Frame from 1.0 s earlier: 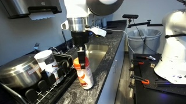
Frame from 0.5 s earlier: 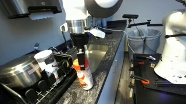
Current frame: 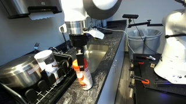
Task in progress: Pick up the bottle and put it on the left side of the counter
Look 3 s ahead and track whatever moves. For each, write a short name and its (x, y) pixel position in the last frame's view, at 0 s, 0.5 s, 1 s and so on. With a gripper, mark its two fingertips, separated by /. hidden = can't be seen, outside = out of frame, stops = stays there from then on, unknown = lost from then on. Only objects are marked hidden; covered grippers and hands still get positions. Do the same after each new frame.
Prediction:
gripper: (82, 63)/(82, 70) (80, 61)/(80, 70) (77, 59)/(76, 68) (75, 53)/(71, 59) (81, 44)/(77, 48) (91, 38)/(87, 40) (100, 38)/(97, 40)

